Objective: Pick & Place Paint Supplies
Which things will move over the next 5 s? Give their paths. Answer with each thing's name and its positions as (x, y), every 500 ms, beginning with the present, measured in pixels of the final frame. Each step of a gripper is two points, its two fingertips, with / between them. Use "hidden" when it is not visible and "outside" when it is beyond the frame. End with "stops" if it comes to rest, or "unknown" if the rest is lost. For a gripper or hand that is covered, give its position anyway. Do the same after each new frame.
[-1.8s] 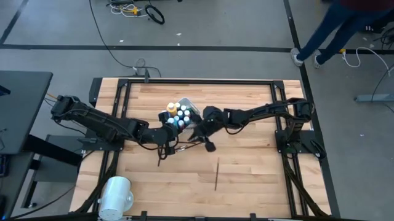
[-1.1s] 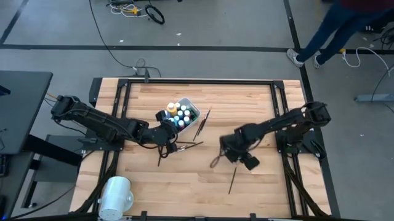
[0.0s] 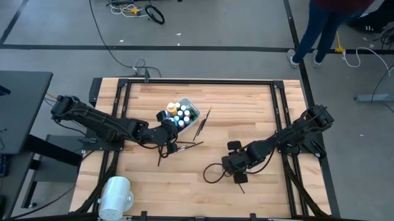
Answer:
thin brown paintbrush: (236, 179) (236, 179) (236, 179) (236, 179) (236, 179) (237, 177) (237, 174) (232, 170) (229, 168) (225, 165) (219, 159)
robot's left gripper: (182, 128)/(183, 129) (183, 130)/(183, 131) (185, 130)/(185, 130) (185, 130)/(185, 130) (185, 130)/(185, 130) (185, 130)/(185, 130) (185, 130)/(185, 130) (185, 129)/(185, 130) (192, 137)/(192, 142) (203, 151)/(202, 158) (203, 150)/(203, 156)
robot's right gripper: (231, 167)/(230, 161) (228, 171)/(228, 166) (230, 166)/(231, 161) (227, 166)/(228, 162) (227, 165)/(228, 161) (228, 162)/(228, 162) (223, 163)/(223, 163) (218, 161)/(218, 161) (214, 159)/(214, 159) (213, 156)/(213, 156) (205, 150)/(205, 150)

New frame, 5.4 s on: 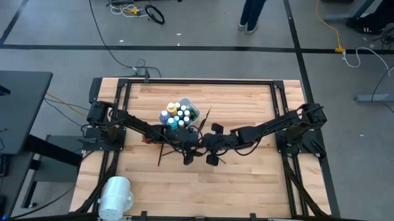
thin brown paintbrush: (213, 154) (207, 150) (203, 147) (197, 143) (177, 130) (158, 125) (152, 131) (151, 133) (149, 135) stops
robot's left gripper: (203, 148)/(203, 155) (207, 144)/(207, 150) (207, 146)/(207, 147) (204, 148)/(204, 148) (181, 129)/(181, 129) (160, 123)/(160, 124) (155, 132)/(155, 132) (145, 129)/(145, 130) (151, 139)/(151, 141) stops
robot's right gripper: (202, 145)/(202, 145) (199, 142)/(199, 142) (198, 141)/(198, 141) (198, 140)/(199, 138) (203, 136)/(204, 131) (204, 132)/(205, 128) (202, 128)/(204, 121) stops

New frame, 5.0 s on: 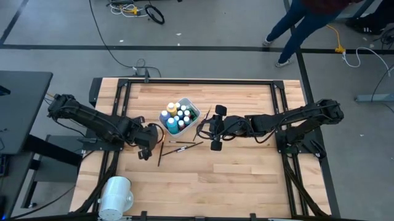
dark paintbrush with orange tip: (206, 119) (206, 119) (206, 119) (206, 119) (205, 119) (204, 120) (202, 121) (201, 123) (204, 127) (207, 131) (203, 135)
short black paintbrush: (198, 130) (198, 130) (198, 130) (198, 130) (198, 130) (199, 126) (199, 124) (196, 125) (195, 131) (195, 139) (195, 140)
slender dark paintbrush: (204, 123) (204, 123) (204, 123) (204, 123) (203, 123) (198, 124) (194, 125) stops
robot's left gripper: (149, 138)/(150, 141) (151, 130)/(153, 136) (163, 119)/(165, 125) (165, 119)/(168, 125) (165, 115)/(168, 121) (165, 115)/(168, 121) (165, 115)/(168, 121) (166, 119)/(169, 125) (166, 119)/(169, 125) (166, 119)/(169, 125) (172, 125)/(174, 131)
robot's right gripper: (200, 130)/(202, 122) (200, 129)/(202, 121) (201, 127)/(202, 119) (212, 117)/(214, 110) (209, 116)/(209, 110) (207, 116)/(207, 110) (209, 120)/(209, 115) (211, 122)/(211, 121) (210, 131)/(210, 130) stops

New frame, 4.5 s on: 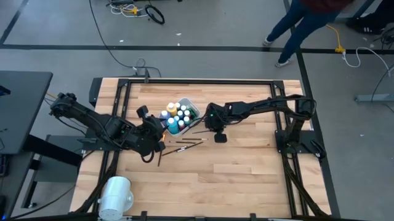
dark paintbrush with orange tip: (207, 131) (203, 135) (196, 131) (191, 128) (181, 126) (169, 124) (163, 127) (158, 130) (154, 130) (151, 132) hidden
robot's left gripper: (166, 119)/(169, 125) (172, 125)/(175, 131) (180, 125)/(182, 131) (185, 126)/(187, 132) (186, 128)/(186, 129) (179, 121)/(179, 121) (167, 124)/(167, 125) (163, 128)/(163, 129) (159, 128)/(159, 129) (157, 126)/(158, 128) (158, 125)/(159, 128)
robot's right gripper: (211, 131)/(211, 131) (208, 132)/(208, 131) (198, 129)/(198, 129) (193, 127)/(193, 126) (190, 127)/(190, 126) (196, 124)/(196, 124) (197, 130)/(197, 130) stops

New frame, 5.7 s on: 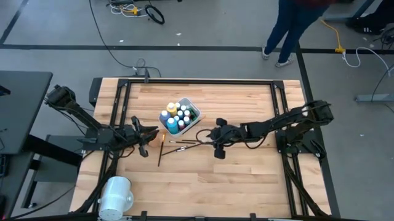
short black paintbrush: (195, 141) (195, 141) (194, 141) (194, 141) (188, 143) (182, 144) (178, 145) (179, 144) (179, 145) (173, 138) (160, 129)
robot's left gripper: (158, 128)/(159, 131) (158, 128)/(159, 131) (158, 128)/(159, 131) (159, 129)/(160, 133) (164, 130)/(165, 136) (173, 135)/(173, 139) (182, 138)/(181, 142) (187, 139)/(187, 143) (187, 142)/(187, 143) (180, 137)/(180, 138) (164, 126)/(165, 127)
robot's right gripper: (206, 143)/(206, 137) (207, 145)/(207, 140) (207, 143)/(207, 141) (206, 141)/(206, 141) (195, 144)/(195, 144) (189, 143)/(189, 143) (188, 133)/(188, 133) (188, 133)/(188, 133) (188, 138)/(188, 138) (188, 133)/(188, 132) (193, 135)/(193, 134)

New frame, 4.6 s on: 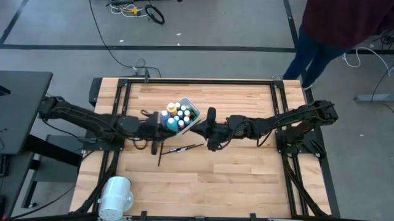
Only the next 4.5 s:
short black paintbrush: (172, 136) (157, 128) (153, 130) (151, 133) hidden hidden hidden hidden hidden hidden
robot's left gripper: (177, 134)/(177, 135) (161, 123)/(162, 124) (156, 124)/(157, 125) (156, 123)/(158, 125) (158, 125)/(160, 127) stops
robot's right gripper: (189, 130)/(189, 129) (193, 137)/(193, 135) (194, 138)/(193, 137) (195, 130)/(195, 128) (205, 121)/(205, 115) (205, 120)/(206, 114) (204, 118)/(205, 112) (203, 121)/(203, 115) (208, 123)/(208, 120) (208, 123)/(208, 123)

